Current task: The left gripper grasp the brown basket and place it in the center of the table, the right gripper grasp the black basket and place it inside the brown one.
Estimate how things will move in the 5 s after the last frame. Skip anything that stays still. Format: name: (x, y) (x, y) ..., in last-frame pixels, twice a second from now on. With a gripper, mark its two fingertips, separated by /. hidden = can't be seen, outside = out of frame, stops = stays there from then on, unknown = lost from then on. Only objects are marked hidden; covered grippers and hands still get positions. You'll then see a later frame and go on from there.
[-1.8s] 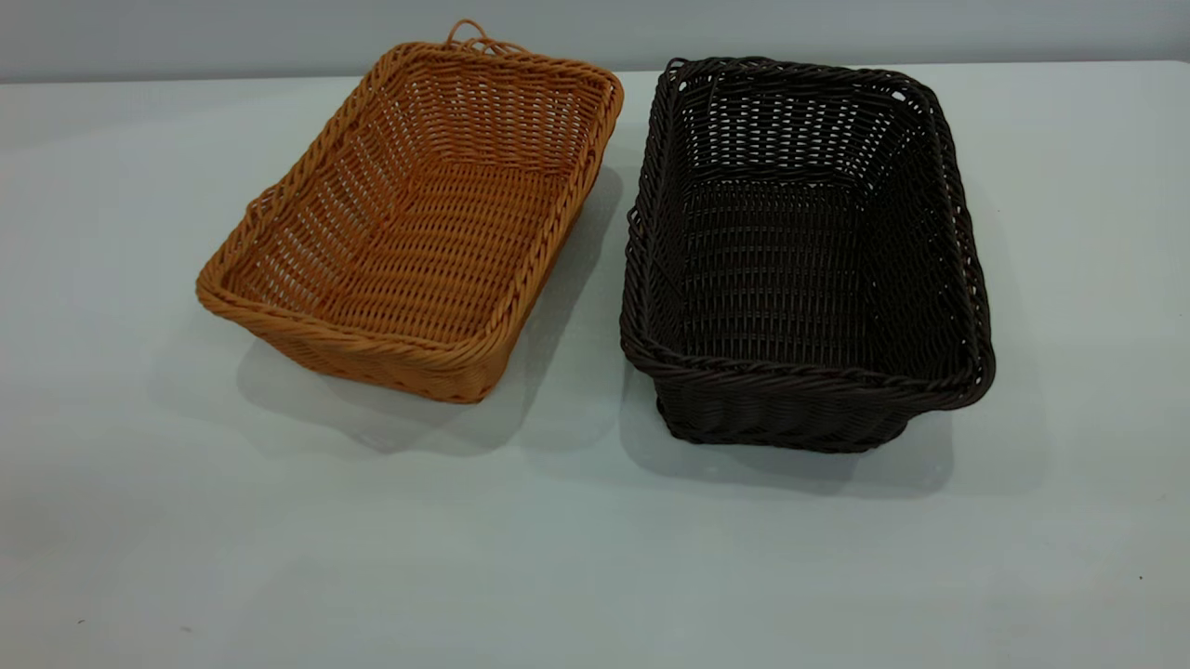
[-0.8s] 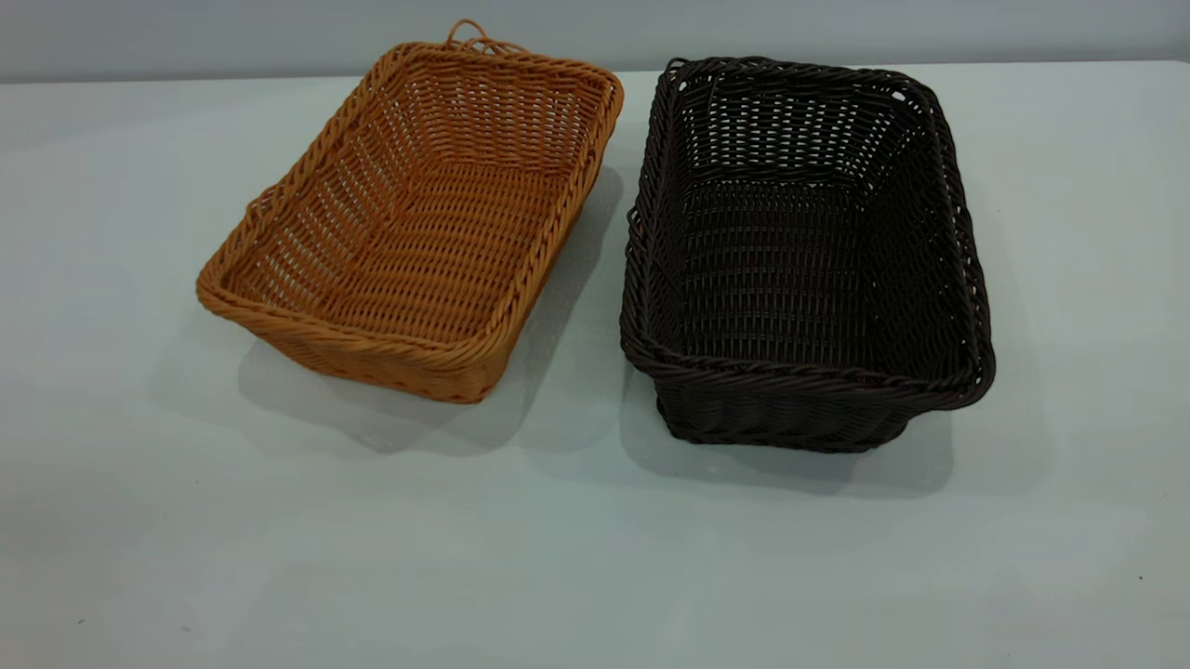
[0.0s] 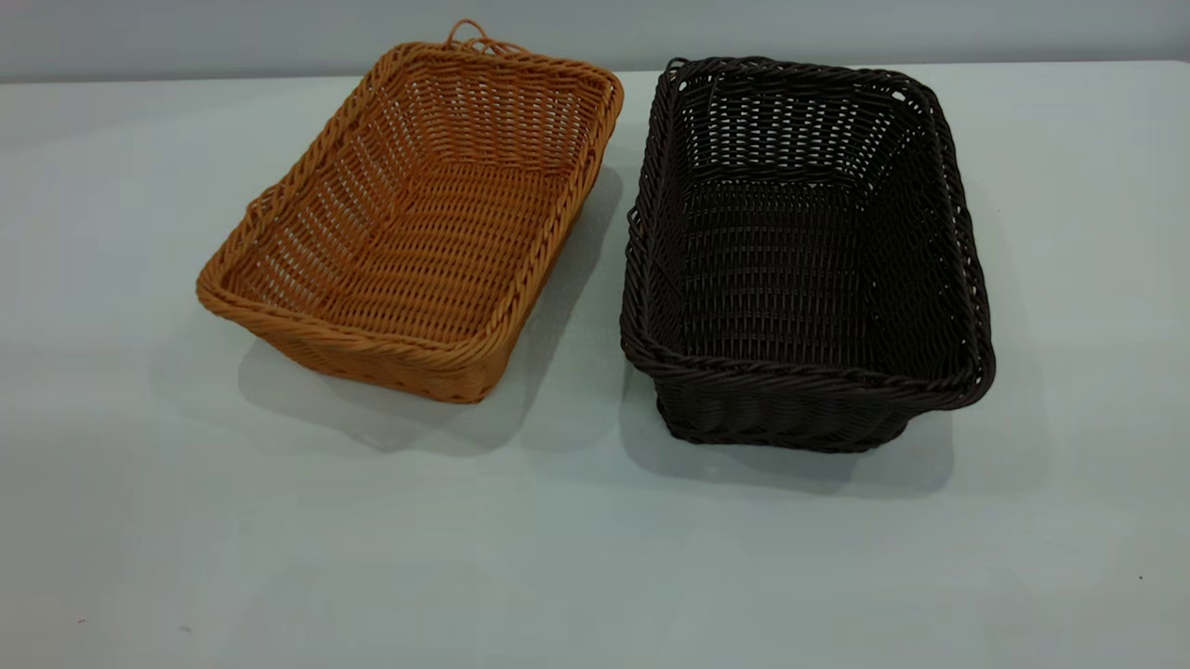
brown wicker basket: (416, 223) (416, 223) (416, 223) (416, 223) (420, 224) (427, 216) (435, 142) (416, 86) (416, 91) (431, 130) (446, 169)
black wicker basket: (805, 253) (805, 253) (805, 253) (805, 253) (805, 253) (805, 253) (805, 253) (805, 253) (814, 246) (930, 163) (1045, 81)
robot's left gripper: outside outside outside (157, 51)/(232, 57) (276, 153)/(338, 158) (361, 218)/(399, 221) (365, 91)/(374, 93) (354, 5)/(363, 7) (354, 4)/(363, 6) (354, 16)/(363, 19) (357, 29)/(364, 34)
robot's right gripper: outside outside outside outside outside outside (1049, 180)/(1141, 297) (809, 328)/(875, 428) (736, 361)/(791, 448) (855, 372)/(883, 408) (1135, 210)/(1140, 221)

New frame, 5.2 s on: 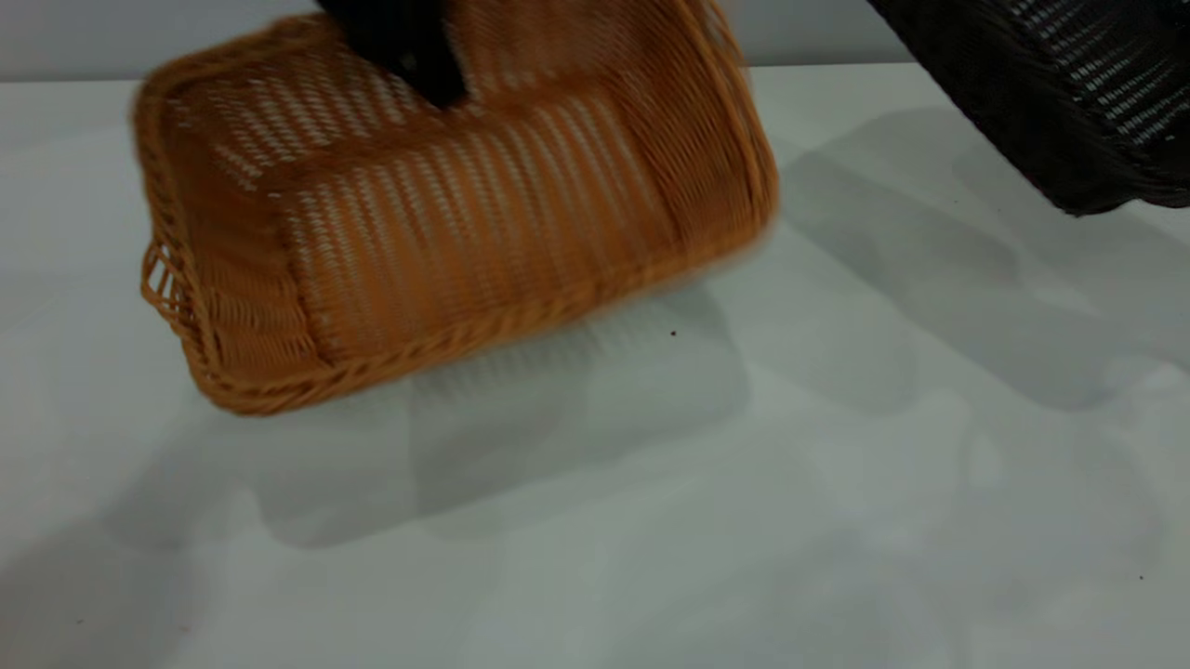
brown wicker basket: (454, 188) (573, 278) (609, 291) (613, 276) stops
black wicker basket: (1101, 41) (1082, 47) (1072, 48) (1041, 48) (834, 93) (729, 143) (652, 192) (620, 216) stops
robot's left gripper: (452, 92)/(455, 99) (611, 205)/(611, 214) (639, 178)/(638, 205) (614, 24)/(635, 83) outside outside outside outside outside outside outside
robot's right gripper: outside outside outside outside (1070, 98)/(1078, 106) (860, 144)/(871, 149) (844, 198)/(854, 202) (815, 203)/(866, 225) (807, 74)/(889, 110) outside outside

